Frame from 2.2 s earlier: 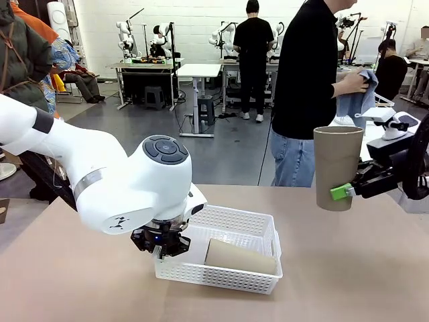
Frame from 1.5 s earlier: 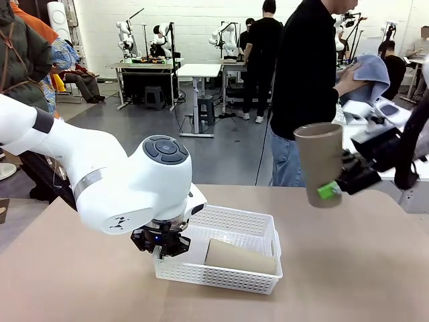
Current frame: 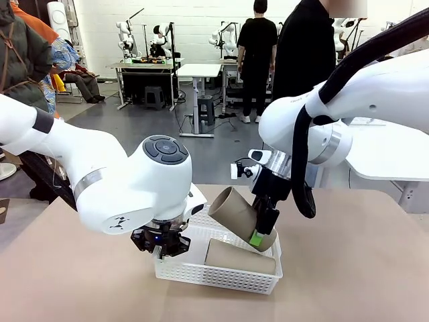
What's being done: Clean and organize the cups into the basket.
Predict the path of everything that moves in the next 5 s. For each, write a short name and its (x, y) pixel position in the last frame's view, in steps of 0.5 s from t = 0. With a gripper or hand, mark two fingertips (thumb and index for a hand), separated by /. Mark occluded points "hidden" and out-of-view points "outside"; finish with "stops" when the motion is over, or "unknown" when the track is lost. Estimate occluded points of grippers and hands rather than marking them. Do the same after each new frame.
beige cup: (241, 219) (239, 221) (237, 230) (236, 237) stops
mint green cup: hidden hidden hidden hidden hidden hidden (348, 89) (356, 142) (343, 203) (328, 226) (328, 226)
blue cloth: hidden (369, 78) (368, 80) (364, 83) (355, 90) (352, 99) (355, 110) (355, 114) (353, 119) (353, 121) (353, 112)
hand on the left: outside outside (364, 74)/(372, 79) (363, 70)/(371, 73) (351, 65)/(360, 70) (351, 65)/(358, 72) (366, 81)/(371, 89) (370, 126)/(380, 136) (350, 173)/(357, 189) (340, 195)/(337, 217) (375, 133)/(384, 138)
hand on the right: outside outside outside outside outside outside outside outside (359, 93)/(366, 104) (359, 94)/(367, 103) (355, 87)/(363, 92)
robot's right gripper: (250, 230)/(253, 244) (244, 232)/(248, 247) (245, 234)/(250, 249) (243, 221)/(247, 236) (318, 138)/(329, 145) (395, 150)/(421, 164) (405, 171)/outside (396, 178)/(415, 194) (399, 177)/(420, 192) stops

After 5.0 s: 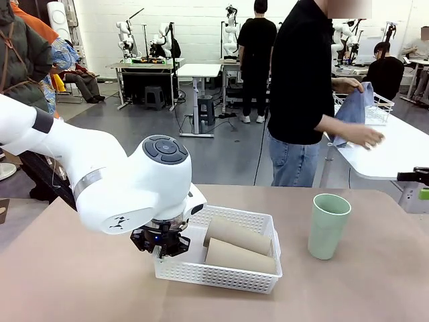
mint green cup: (328, 226) (328, 226) (328, 226) (328, 226) (328, 226) (328, 226) (327, 227) (327, 226) (340, 180) (341, 154) (308, 164)
blue cloth: (353, 112) (333, 94) (326, 99) (326, 102) (337, 110) (347, 117) (356, 110) (364, 105) (384, 126) (379, 138) (383, 141)
hand on the left: (375, 133)/(384, 138) (340, 77)/(345, 83) (329, 79)/(332, 87) (332, 82)/(337, 90) (352, 85)/(358, 92) (372, 84)/(380, 91) (390, 78)/(397, 83) (406, 74)/(413, 78) outside outside outside
hand on the right: (355, 87)/(363, 92) (339, 72)/(348, 71) (331, 77)/(340, 80) (333, 78)/(341, 81) (345, 79)/(353, 80) (356, 79)/(363, 79) (356, 75)/(364, 73) (361, 72)/(369, 68) (383, 101)/(390, 100) (379, 131)/(387, 133) outside
robot's right gripper: (399, 179)/(419, 195) (374, 216)/(393, 234) (358, 225)/(376, 244) (342, 229)/(359, 248) (329, 227)/(344, 245) (316, 229)/(331, 247) (306, 232)/(320, 249) (309, 233)/(322, 246) (323, 187)/(338, 195) (328, 170)/(341, 177) (321, 173)/(335, 180)

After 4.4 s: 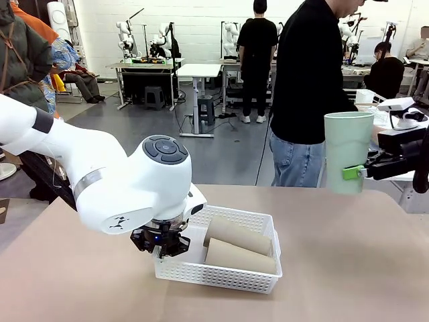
mint green cup: (348, 152) (315, 162) (281, 172) (261, 211) (253, 221) (245, 227) (243, 231) stops
blue cloth: (379, 138) (382, 140) (386, 143) (383, 144) (386, 147) (385, 146) (387, 148) (392, 150) stops
hand on the left: outside outside (383, 147)/(388, 154) (380, 147)/(384, 152) (385, 134)/(389, 142) (396, 137)/(406, 140) (395, 144)/(401, 150) (401, 144)/(407, 150) (343, 146)/(339, 152) (322, 168)/(317, 176) (317, 167)/(311, 173)
hand on the right: (379, 131)/(387, 133) outside outside outside (389, 129)/(385, 123) outside outside outside outside outside outside
robot's right gripper: (328, 168)/(342, 175) (326, 173)/(339, 180) (281, 177)/(285, 186) (270, 223)/(270, 234) (261, 233)/(262, 244) (254, 240)/(256, 250) (250, 241)/(253, 251) (250, 236)/(253, 246) (287, 159)/(294, 166) (382, 150)/(411, 156) (391, 175)/(414, 189)

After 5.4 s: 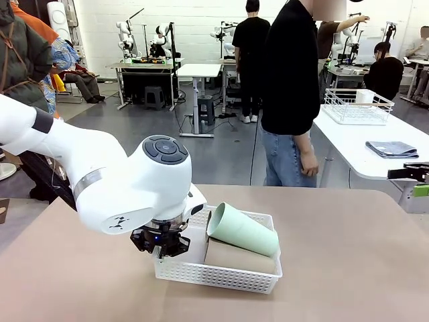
white perforated basket: (219, 249) (219, 249) (219, 249) (219, 249) (219, 249) (219, 249) (219, 249) (219, 249) (219, 249) (219, 249) (205, 247)
beige cup: (237, 237) (237, 237) (237, 237) (237, 237) (237, 237) (237, 237) (237, 237) (237, 237) (237, 237) (237, 237) (226, 235)
beige cup: (239, 261) (239, 261) (239, 261) (239, 261) (239, 261) (239, 261) (239, 261) (239, 261) (239, 261) (239, 261) (226, 260)
mint green cup: (242, 231) (242, 231) (242, 231) (242, 231) (242, 231) (242, 231) (242, 231) (242, 231) (242, 231) (242, 231) (230, 230)
hand on the left: (318, 169)/(312, 176) (332, 172)/(326, 179) (332, 174)/(326, 181) (332, 175)/(326, 183) (335, 176)/(328, 184) (337, 176)/(330, 184) (336, 176)/(329, 184) stops
robot's right gripper: (390, 175)/(413, 190) (398, 170)/(420, 175) outside outside outside outside outside outside stops

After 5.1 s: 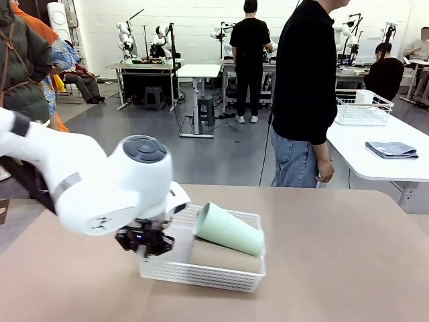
white perforated basket: (202, 247) (153, 226) (98, 219) (96, 220) (93, 221) (88, 224) (82, 226) (76, 229) stops
beige cup: (224, 235) (176, 217) (124, 211) (122, 212) (120, 213) (113, 214) (107, 215) (100, 216) stops
beige cup: (224, 260) (168, 241) (111, 233) (109, 234) (107, 235) (99, 236) (92, 237) (84, 239) stops
mint green cup: (228, 230) (179, 214) (125, 207) (123, 208) (121, 208) (113, 209) (105, 210) (97, 211) stops
robot's left gripper: (148, 257)/(146, 257) (96, 227)/(94, 227) (46, 221)/(45, 221) (41, 223)/(39, 222) (39, 224)/(37, 224) (21, 227)/(17, 226) (30, 234)/(14, 229) (37, 232)/(8, 223) (38, 230)/(5, 220) (25, 196)/outside (1, 183)/outside

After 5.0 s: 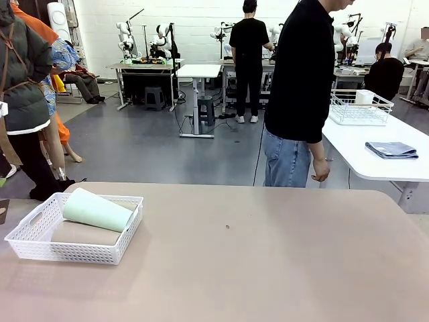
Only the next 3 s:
robot's left gripper: (1, 183)/outside (1, 183)/outside outside outside outside outside outside

